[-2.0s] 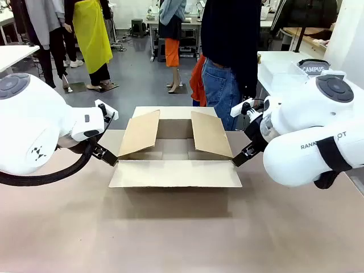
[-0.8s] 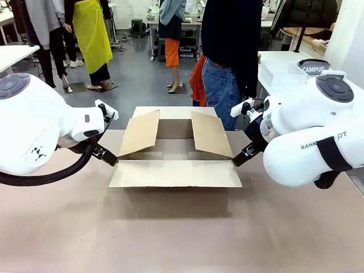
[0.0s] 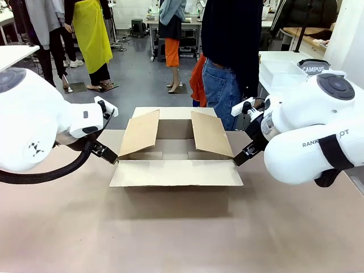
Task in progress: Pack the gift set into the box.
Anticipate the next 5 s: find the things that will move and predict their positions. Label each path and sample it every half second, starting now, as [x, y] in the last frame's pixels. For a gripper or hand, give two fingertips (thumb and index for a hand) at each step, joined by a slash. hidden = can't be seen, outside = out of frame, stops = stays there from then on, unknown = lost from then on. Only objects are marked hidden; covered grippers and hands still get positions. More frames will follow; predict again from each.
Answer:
gray zippered pouch: [313, 67] [313, 67] [313, 67] [313, 67] [313, 67] [311, 67] [299, 65] [286, 64] [278, 71] stops
hand on the right: outside outside outside outside outside [309, 63]/[319, 61] [295, 60]/[304, 57] [280, 60]/[288, 57] [273, 66]/[281, 65] [272, 66]/[279, 67] outside
robot's left gripper: [114, 162]/[94, 149] [75, 132]/[54, 128] outside outside outside [105, 112]/[91, 122] [122, 115]/[105, 122] [146, 112]/[121, 115] [160, 116]/[133, 116] [163, 127]/[136, 127] [164, 132]/[137, 130]
robot's right gripper: [255, 149]/[236, 162] [280, 135]/[258, 140] outside outside outside [257, 149]/[234, 147] [239, 155]/[216, 158] [231, 123]/[206, 126] stops

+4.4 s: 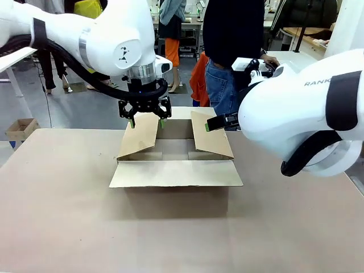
brown cardboard box: [176, 151] [176, 151] [176, 151] [171, 151] [167, 151] stops
hand on the right: [272, 66]/[279, 67] outside outside outside [286, 61]/[299, 56] [283, 62]/[294, 60] [278, 64]/[286, 66] outside outside outside outside
robot's left gripper: [164, 125]/[136, 125] [163, 130]/[136, 129] [162, 137]/[136, 134] [152, 134]/[126, 129] [135, 122]/[107, 118] [111, 120]/[82, 122] [99, 126]/[72, 134] [102, 124]/[74, 130] stops
robot's right gripper: [233, 124]/[207, 127] [233, 124]/[207, 127] [233, 124]/[207, 127] [233, 124]/[207, 127] [233, 124]/[207, 127] [233, 124]/[207, 127] [233, 124]/[207, 127] [226, 130]/[201, 135] [225, 130]/[200, 136] [224, 131]/[200, 138] [218, 130]/[195, 138]

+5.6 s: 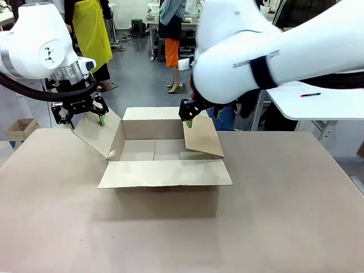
white plastic basket: hidden hidden hidden [283, 75] [279, 74] hidden hidden hidden hidden [250, 85] [241, 85]
hand on the left: outside [247, 111]/[239, 114] outside [242, 115]/[234, 118] [247, 111]/[241, 115] outside outside outside [229, 77]/[226, 85] [224, 78]/[227, 86] [215, 70]/[219, 80]
robot's right gripper: [215, 118]/[190, 125] [197, 131]/[175, 144] [204, 125]/[185, 141] [221, 105]/[200, 121] [260, 96]/[235, 109] [275, 124]/[248, 129] [261, 140]/[235, 141] stops

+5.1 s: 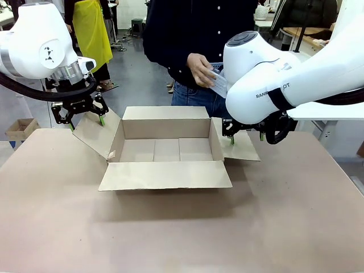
white plastic basket: [239, 85] [201, 100] [171, 117] [167, 142] [167, 147] stops
gray zippered pouch: hidden hidden [175, 110] [171, 138] [170, 143] stops
white digital clock: hidden hidden [184, 120] [181, 148] [180, 154] stops
black and red pen: hidden hidden [144, 125] [137, 154] [136, 159] [136, 159] [136, 159] [136, 159] [136, 159] [136, 159] hidden
hand on the left: [213, 68]/[217, 78] [171, 82]/[168, 87] [139, 98]/[128, 101] [142, 123]/[123, 134] [148, 90]/[144, 97] outside outside outside [97, 118]/[99, 122] [130, 123]/[125, 128] [132, 126]/[130, 133]
hand on the right: outside outside [205, 94]/[215, 110] [198, 120]/[212, 136] [195, 90]/[200, 98] [208, 116]/[213, 122] outside outside [231, 109]/[243, 120] [211, 107]/[212, 121] [205, 116]/[207, 123]
robot's left gripper: [102, 124]/[74, 130] [102, 124]/[74, 130] [102, 124]/[74, 130] [102, 124]/[74, 130] [102, 124]/[74, 131] [88, 87]/[59, 100] [23, 72]/[17, 103] [23, 91]/[32, 121] [21, 85]/[30, 115] stops
robot's right gripper: [261, 140]/[234, 142] [261, 140]/[234, 142] [261, 140]/[234, 142] [261, 140]/[234, 142] [261, 140]/[234, 142] [271, 114]/[242, 109] [316, 111]/[290, 86] [337, 137]/[338, 105] [332, 131]/[328, 98] [335, 132]/[331, 99] [335, 132]/[331, 99]

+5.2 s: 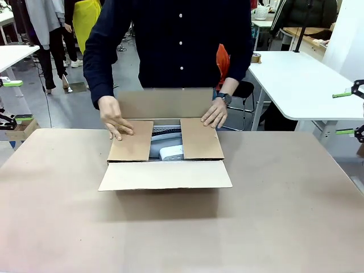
brown cardboard box: [166, 151] [166, 151] [166, 151] [174, 163] [170, 168] stops
hand on the left: [133, 127]/[132, 134] [130, 138]/[127, 149] [128, 149]/[122, 165] [136, 135]/[121, 144] [148, 127]/[133, 130] [150, 126]/[134, 133] [150, 126]/[133, 136] stops
hand on the right: [202, 120]/[205, 125] [191, 121]/[196, 124] [180, 121]/[188, 124] [194, 138]/[207, 143] [200, 150]/[214, 165] [198, 138]/[210, 155] [196, 128]/[208, 144] stops
robot's left gripper: [21, 86]/[30, 116] [21, 86]/[30, 116] [21, 86]/[30, 116] [21, 86]/[30, 116] [21, 86]/[30, 116] [47, 87]/[55, 115] [120, 107]/[128, 115] [126, 106]/[130, 112] [153, 99]/[148, 89] [119, 123]/[131, 113] [135, 120]/[137, 107]
robot's right gripper: [335, 132]/[331, 99] [335, 132]/[331, 99] [335, 132]/[331, 99] [335, 132]/[331, 99] [335, 132]/[331, 99] [308, 133]/[300, 102] [222, 149]/[206, 134] [220, 145]/[205, 131] [192, 114]/[188, 114] [194, 122]/[201, 131] [190, 136]/[199, 147]

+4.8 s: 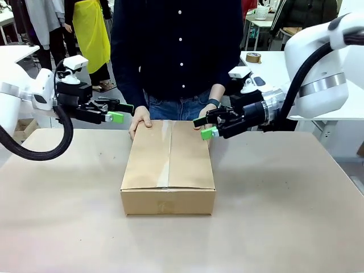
brown tape roll: [254, 57] [254, 57] [254, 57] [254, 57] [254, 57] [254, 57] [254, 57] [255, 57] [256, 53] [229, 56] [188, 67]
hand on the left: [150, 126]/[133, 138] [150, 126]/[133, 137] [150, 126]/[132, 136] [150, 126]/[132, 136] [150, 121]/[133, 131] [164, 120]/[155, 127] [191, 115]/[186, 121] [219, 106]/[214, 114] [243, 85]/[237, 91] [236, 49]/[235, 59] [183, 66]/[182, 75]
hand on the right: [196, 129]/[208, 146] [196, 129]/[208, 145] [196, 129]/[207, 144] [196, 129]/[207, 143] [198, 123]/[207, 134] [210, 118]/[214, 126] [227, 99]/[230, 103] [243, 71]/[248, 68] [252, 53]/[259, 49] [233, 53]/[238, 52] [191, 44]/[198, 60]
robot's left gripper: [124, 120]/[134, 110] [150, 145]/[150, 127] [147, 164]/[152, 146] stops
robot's right gripper: [194, 124]/[201, 133] [190, 144]/[197, 156] [191, 144]/[195, 157] stops

